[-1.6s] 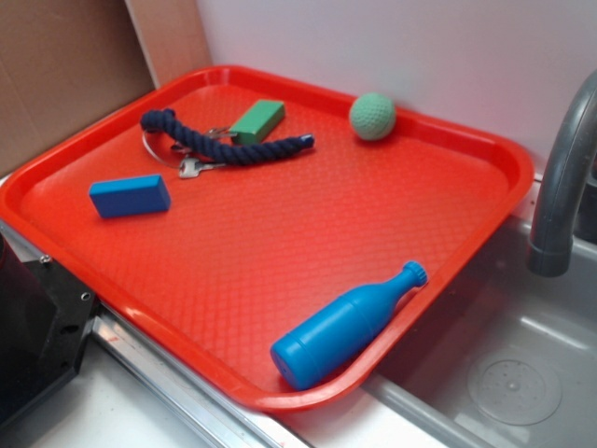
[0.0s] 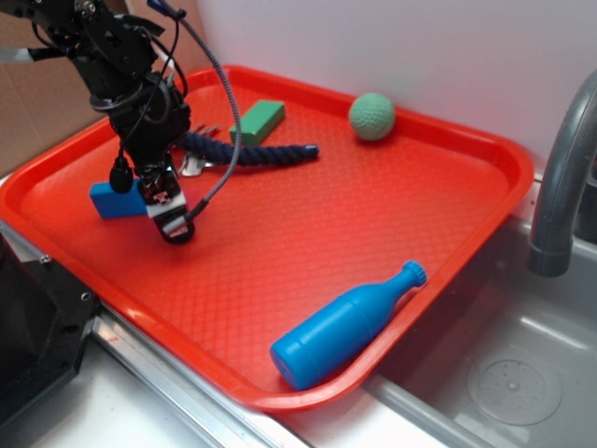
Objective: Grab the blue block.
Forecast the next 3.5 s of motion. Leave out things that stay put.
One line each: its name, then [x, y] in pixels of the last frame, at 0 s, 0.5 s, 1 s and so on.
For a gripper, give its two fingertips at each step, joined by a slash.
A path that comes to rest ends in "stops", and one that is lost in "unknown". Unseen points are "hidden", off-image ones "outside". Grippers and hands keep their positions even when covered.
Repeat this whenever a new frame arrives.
blue block: [130, 196] [128, 200] [127, 203] [125, 208] [122, 212] [128, 157] [149, 18] [129, 5]
black robot gripper: [179, 237]/[173, 170] [156, 231]/[151, 168] [133, 225]/[130, 165] [135, 235]/[130, 183] [136, 245]/[130, 202] [161, 181]/[147, 144] [200, 25]/[174, 6] outside

